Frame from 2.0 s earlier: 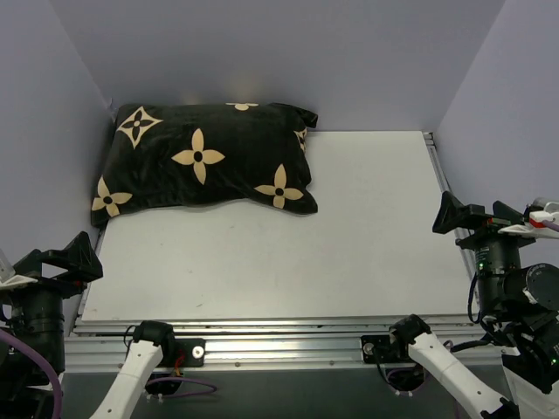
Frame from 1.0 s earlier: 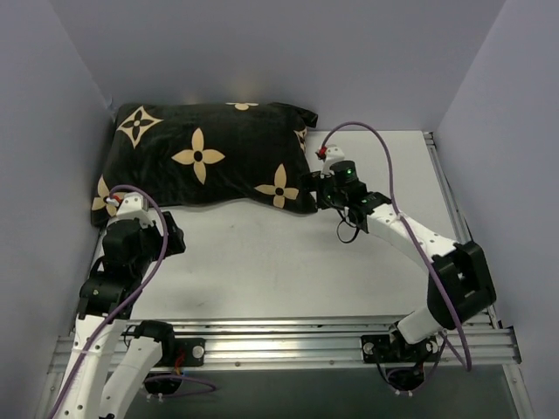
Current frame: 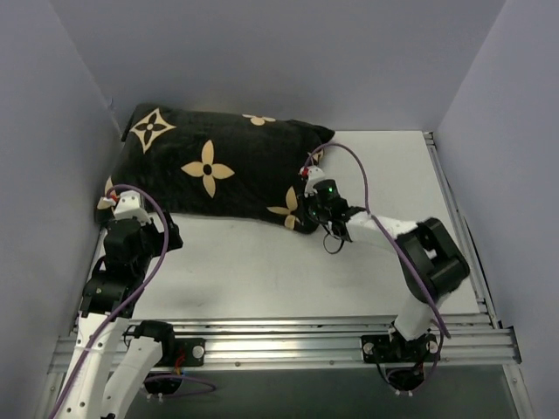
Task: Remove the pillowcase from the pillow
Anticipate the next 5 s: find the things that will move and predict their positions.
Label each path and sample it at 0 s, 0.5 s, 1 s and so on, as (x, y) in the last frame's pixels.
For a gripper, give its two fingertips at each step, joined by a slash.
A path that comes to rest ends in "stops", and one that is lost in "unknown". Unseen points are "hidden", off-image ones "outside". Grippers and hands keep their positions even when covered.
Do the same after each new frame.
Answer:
black pillowcase with beige flowers: (214, 168) (247, 201) (245, 202) (244, 204) (250, 226) (254, 223) (255, 222) (248, 215) (192, 180) (240, 214) (255, 242)
robot's left gripper: (144, 235)/(177, 228) (156, 238)/(186, 228) (188, 248)/(208, 232) (193, 245)/(209, 226) (197, 231)/(212, 212) (186, 213)/(202, 195) (207, 205)/(219, 187) (224, 192)/(224, 192) (194, 141)/(194, 141) (267, 201)/(267, 201) (303, 199)/(331, 206)
robot's right gripper: (296, 213)/(296, 213) (314, 257)/(321, 256) (293, 206)/(323, 192) (290, 193)/(315, 182) (259, 260)/(282, 242) (276, 209)/(303, 199) (287, 184)/(312, 183) (289, 200)/(312, 199) (302, 195)/(328, 191) (320, 197)/(348, 192) (347, 204)/(378, 207)

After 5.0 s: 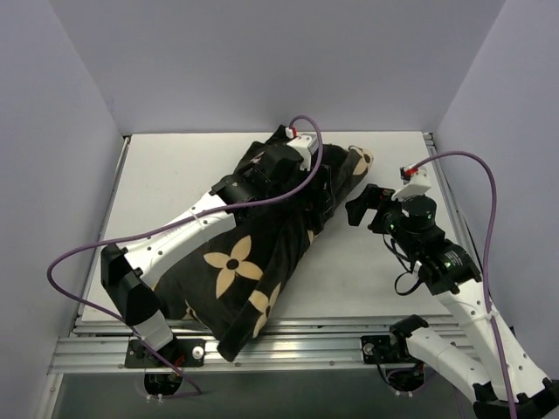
black pillowcase with beige flowers: (256, 244) (266, 253) (265, 253) (269, 247) (265, 212) (265, 207) (258, 205) (242, 196) stops
robot's left gripper: (305, 195)/(334, 203) (248, 197)/(276, 196) (224, 222)/(249, 216) (227, 250)/(251, 241) (221, 179)/(246, 170) (203, 196)/(230, 188) (200, 208)/(223, 194) (206, 188)/(233, 182) (267, 202)/(295, 220) (271, 201)/(298, 220) (271, 200)/(298, 218)
robot's right gripper: (349, 205)/(379, 208) (329, 223)/(355, 230) (347, 230)/(373, 241) (327, 202)/(352, 209) (283, 236)/(306, 235) (299, 205)/(328, 202) (286, 229)/(310, 224) (288, 212)/(314, 207) (328, 225)/(349, 228) (315, 210)/(335, 213) (308, 196)/(328, 199)

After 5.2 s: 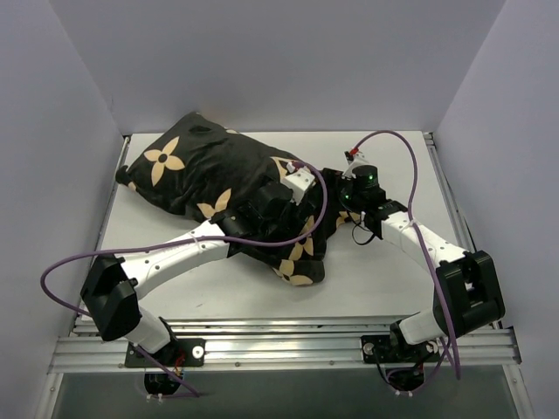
robot's left gripper: (275, 198)/(302, 217) (286, 193)/(310, 207) (290, 196)/(290, 196) (286, 194)/(286, 194) (279, 188)/(279, 189) (255, 184)/(255, 184) (255, 191)/(255, 191) (257, 192)/(257, 192) (256, 196)/(256, 196) (253, 197)/(270, 201) (296, 180)/(316, 192)
robot's right gripper: (307, 195)/(326, 197) (305, 191)/(324, 194) (304, 190)/(323, 192) (288, 200)/(308, 200) (302, 207)/(302, 207) (350, 229)/(350, 229) (324, 199)/(348, 206) (300, 196)/(327, 200) (344, 225)/(359, 232) (327, 220)/(327, 220) (320, 213)/(321, 213)

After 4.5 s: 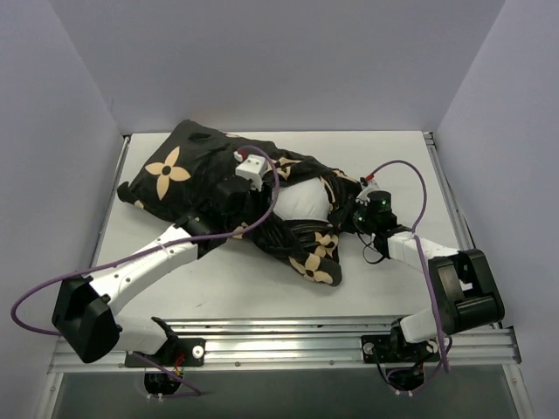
black pillowcase with beige flowers: (236, 197) (234, 195) (231, 194) (230, 194) (227, 199) (222, 215) (215, 229) (210, 234) (207, 234) (204, 234) (202, 229)
white pillow: (242, 196) hidden hidden hidden (233, 197) (229, 211) (223, 223) (217, 227) (215, 228) (215, 227) (212, 222)
robot's left gripper: (255, 198)/(273, 203) (298, 180)/(319, 192) (297, 188)/(318, 206) (303, 195)/(304, 196) (286, 203)/(286, 203) (272, 222)/(272, 222) (274, 228)/(274, 228) (273, 234)/(273, 234) (273, 234)/(273, 234) (263, 238)/(263, 238) (269, 225)/(269, 225)
robot's right gripper: (326, 218)/(326, 218) (320, 212)/(320, 213) (320, 213)/(321, 213) (318, 212)/(318, 212) (329, 202)/(329, 202) (335, 207)/(335, 207) (325, 206)/(325, 207) (316, 194)/(333, 194) (303, 202)/(315, 200) (325, 203)/(325, 203) (320, 209)/(328, 210)

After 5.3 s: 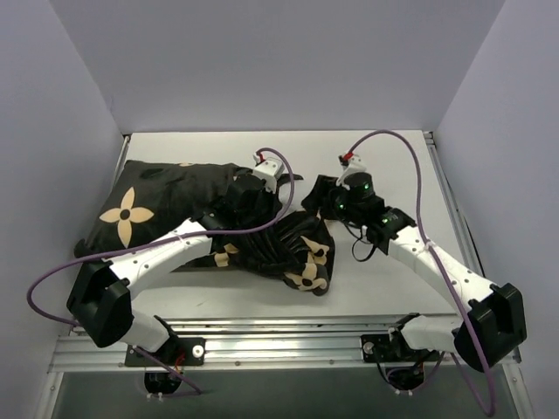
black pillowcase with beige flowers: (202, 223) (204, 221) (212, 222) (217, 241) (210, 238) (216, 237) (217, 226) (212, 206) (213, 191) (210, 190) (208, 187)
white pillow: (209, 218) (211, 217) (221, 210) (232, 220) (230, 220) (234, 222) (234, 216) (233, 201) (242, 193) stops
robot's left gripper: (281, 205)/(281, 205) (285, 197)/(285, 197) (281, 190)/(282, 190) (258, 163)/(258, 163) (283, 148)/(283, 148) (290, 175)/(312, 185) (221, 222)/(250, 222) (213, 188)/(242, 187) (207, 182)/(237, 185) (226, 232)/(251, 239) (241, 237)/(266, 244)
robot's right gripper: (306, 203)/(323, 204) (288, 223)/(303, 225) (312, 226)/(312, 226) (338, 234)/(338, 234) (295, 253)/(302, 253) (317, 237)/(344, 238) (329, 219)/(355, 222) (292, 241)/(311, 235) (298, 240)/(324, 235) (284, 244)/(302, 238) (286, 230)/(287, 230)

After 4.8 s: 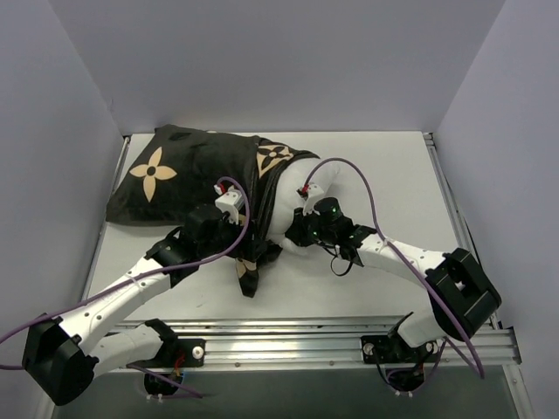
black pillowcase with beige flowers: (207, 188) (209, 187) (220, 188) (228, 189) (230, 189) (226, 189) (216, 189) (211, 189) (193, 189) (169, 189) (168, 194)
white pillow: (241, 190) (246, 189) (264, 198) (268, 206) (270, 212) (267, 214) (254, 213) (247, 214) (231, 201) (211, 193) (215, 203)
robot's left gripper: (241, 237)/(266, 245) (248, 233)/(248, 233) (227, 225)/(228, 224) (223, 222)/(251, 220) (250, 171)/(279, 182) (300, 162)/(323, 180) (300, 152)/(323, 172) (296, 160)/(316, 178) (298, 163)/(298, 163) (233, 132)/(233, 132) (268, 153)/(268, 153)
robot's right gripper: (287, 233)/(287, 233) (287, 225)/(288, 225) (310, 222)/(311, 222) (303, 256)/(324, 249) (351, 203)/(374, 214) (344, 199)/(357, 216) (320, 202)/(320, 202) (316, 198)/(316, 198) (320, 199)/(320, 199) (352, 204)/(352, 204) (315, 199)/(339, 198)

